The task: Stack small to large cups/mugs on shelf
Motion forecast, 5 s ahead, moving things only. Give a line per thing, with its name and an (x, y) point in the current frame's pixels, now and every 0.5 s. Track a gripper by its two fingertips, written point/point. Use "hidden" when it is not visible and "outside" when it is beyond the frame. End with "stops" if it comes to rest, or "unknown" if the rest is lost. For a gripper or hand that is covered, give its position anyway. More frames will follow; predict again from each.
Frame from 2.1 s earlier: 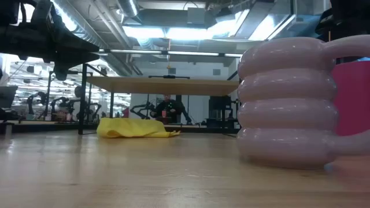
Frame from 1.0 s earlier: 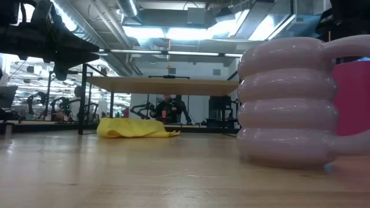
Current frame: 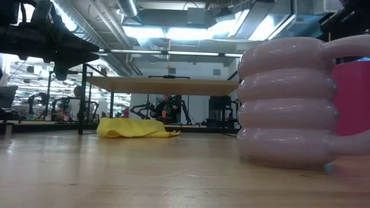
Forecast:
bright pink plastic cup: (353, 107) (353, 107) (353, 107) (353, 107) (353, 107) (353, 107) (353, 107) (351, 103) (332, 67) (284, 43) (235, 56)
robot's right gripper: outside outside outside outside (354, 7)/(353, 12) (363, 35)/(358, 51) (352, 76)/(351, 84) (355, 98)/(354, 101) (324, 66)/(324, 66) (239, 18)/(239, 19) (227, 47)/(227, 47)

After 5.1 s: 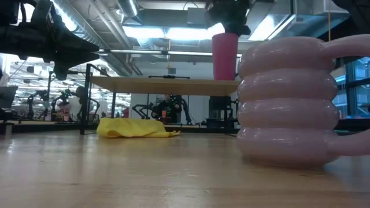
bright pink plastic cup: (225, 58) (206, 61) (211, 60) (215, 60) stops
robot's left gripper: (100, 57)/(99, 50) (100, 57)/(99, 50) (99, 57)/(99, 50) (99, 57)/(99, 50) (99, 57)/(99, 50) (100, 56)/(99, 50) (98, 36)/(98, 28) (92, 21)/(91, 12) (92, 29)/(92, 20) outside (113, 1)/outside
robot's right gripper: (224, 49)/(225, 49) (209, 60)/(209, 60) (224, 55)/(224, 55) (221, 53)/(222, 53) (219, 52)/(223, 54) (204, 26)/(210, 32) (205, 1)/(211, 7) (205, 0)/(210, 7) (205, 0)/(210, 7) (213, 7)/(218, 14) outside

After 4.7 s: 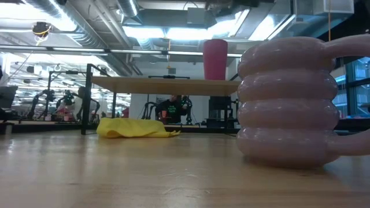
pale pink ribbed mug: (295, 102) (295, 102) (295, 102) (295, 102) (295, 102) (268, 103) (206, 107) (189, 109) (187, 109) (185, 109) (183, 110)
robot's left gripper: outside outside outside (176, 45)/(176, 45) (184, 41)/(184, 41) (175, 55)/(175, 54) (154, 76)/(154, 75) (144, 107)/(145, 106) (166, 98)/(166, 97) (147, 114)/(147, 114) (140, 64)/(141, 62)
robot's right gripper: outside/(230, 8) outside outside outside outside (272, 95)/(272, 95) (197, 93)/(197, 93) (231, 103)/(234, 106) (211, 105)/(212, 106) (206, 107)/(209, 110) (204, 91)/(215, 102)

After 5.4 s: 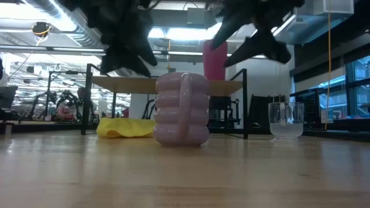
pale pink ribbed mug: (182, 110) (182, 110) (182, 110) (183, 110) (182, 73) (177, 51) (173, 55) (178, 62) (180, 62) (180, 61) (183, 62)
robot's left gripper: (151, 73)/(156, 63) (166, 67)/(172, 60) (166, 87)/(173, 82) (170, 94)/(175, 91) (169, 93)/(170, 93) (168, 36)/(169, 36) (164, 51)/(165, 51) (174, 60)/(174, 60) (174, 52)/(175, 51) (173, 57)/(175, 56) (178, 55)/(181, 54)
robot's right gripper: (212, 53)/(225, 68) (235, 39)/(248, 53) (241, 44)/(254, 57) (243, 47)/(256, 59) (246, 50)/(260, 61) (251, 47)/(264, 59) (256, 40)/(271, 54) (259, 42)/(275, 56) (259, 47)/(275, 61) stops

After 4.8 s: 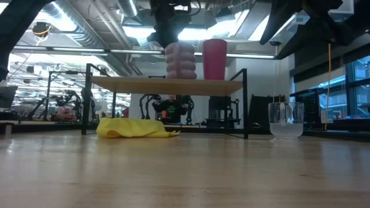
robot's left gripper: (174, 57)/(176, 56) (174, 54)/(178, 53) (160, 25)/(164, 22) outside outside outside outside outside outside outside outside
robot's right gripper: (261, 48)/(277, 62) (263, 50)/(279, 64) (263, 50)/(279, 64) outside/(248, 18) outside/(270, 8) outside/(269, 1) outside/(270, 1) outside/(273, 6) outside/(273, 7) outside/(273, 7) outside/(275, 9)

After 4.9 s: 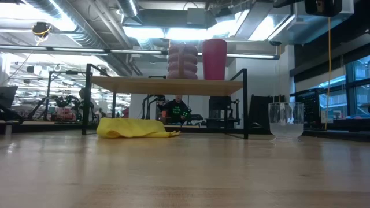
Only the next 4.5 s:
yellow mug: hidden hidden hidden (98, 28) (138, 45) (143, 53) (148, 62) stops
robot's left gripper: outside outside outside (118, 24)/(118, 24) (146, 43)/(146, 43) (149, 56)/(149, 56) (150, 56)/(150, 56) (151, 57)/(150, 56) (155, 60)/(154, 60) (157, 59)/(156, 59)
robot's right gripper: outside/(274, 9) outside/(275, 9) outside/(275, 9) outside/(270, 11) outside/(259, 23) (221, 3)/(236, 32) (219, 2)/(235, 32) (221, 6)/(237, 35) (223, 4)/(238, 34) (226, 9)/(242, 38)

